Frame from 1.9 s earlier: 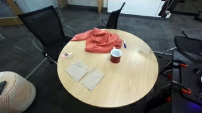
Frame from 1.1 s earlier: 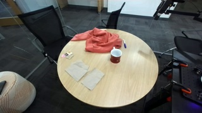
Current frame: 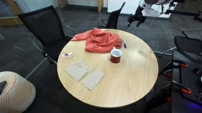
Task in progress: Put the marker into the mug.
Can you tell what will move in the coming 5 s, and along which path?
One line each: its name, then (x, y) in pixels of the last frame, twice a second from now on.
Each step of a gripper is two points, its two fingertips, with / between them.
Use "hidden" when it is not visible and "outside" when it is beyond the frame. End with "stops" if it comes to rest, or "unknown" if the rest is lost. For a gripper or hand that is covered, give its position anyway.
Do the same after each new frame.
white marker with purple cap: (124, 44) (124, 44) (124, 44) (124, 44) (124, 44) (124, 44) (125, 44) (125, 44) (126, 44) (124, 39) (125, 32)
gripper: (137, 26)/(129, 26) (134, 31)/(125, 30) (133, 35)/(125, 34) (132, 39)/(124, 38) (131, 39)/(123, 39) (131, 40)/(123, 40) (130, 41)/(123, 41) (128, 41)/(123, 41) (126, 41)/(125, 41) (122, 36)/(121, 36) (122, 28)/(121, 28)

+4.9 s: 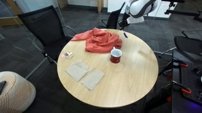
white marker with purple cap: (124, 33) (125, 29) (129, 27) (129, 27) (128, 30) (123, 33) (121, 34) (123, 36) (126, 38) (126, 39) (122, 39)
gripper: (122, 30)/(121, 30) (121, 25)/(120, 26) (123, 24)/(123, 24) (124, 24)/(123, 25) (123, 27)/(122, 27) (118, 31)/(118, 32) (114, 31)/(115, 31) (120, 33)/(122, 34) (122, 35)/(124, 36) (124, 37)/(125, 38) (123, 39)/(125, 40)

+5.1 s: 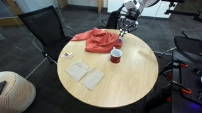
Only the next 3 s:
white marker with purple cap: (121, 38) (119, 38) (122, 45) (120, 46) (119, 48) (117, 51) (115, 55)
gripper: (120, 36)/(122, 37) (119, 36)/(120, 37) (122, 43)/(123, 44) (121, 45)/(122, 45) (118, 48)/(119, 49) (116, 49)/(119, 51) (114, 47)/(122, 52)

